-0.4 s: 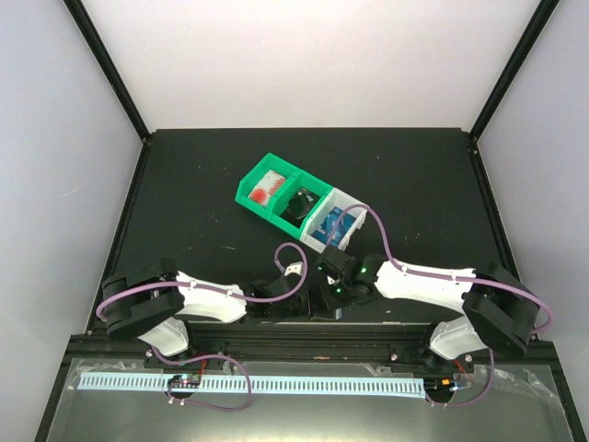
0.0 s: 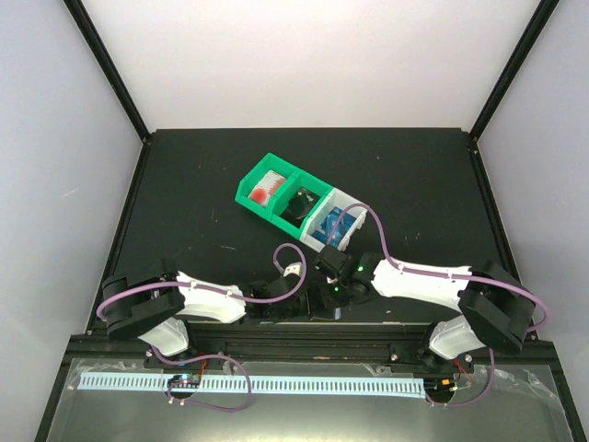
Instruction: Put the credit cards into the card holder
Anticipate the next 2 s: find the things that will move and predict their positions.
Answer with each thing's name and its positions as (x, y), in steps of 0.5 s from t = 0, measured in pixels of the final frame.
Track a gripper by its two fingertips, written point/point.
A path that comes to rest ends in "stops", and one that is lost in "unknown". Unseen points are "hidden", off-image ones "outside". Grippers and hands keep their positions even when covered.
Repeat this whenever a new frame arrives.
robot's left gripper: (312, 302)/(320, 301) (312, 302)/(319, 301) (296, 290)/(318, 289) (253, 248)/(284, 251) (155, 235)/(189, 236)
robot's right gripper: (326, 302)/(326, 302) (325, 303)/(326, 303) (329, 289)/(341, 287) (366, 249)/(396, 249) (435, 222)/(470, 230)

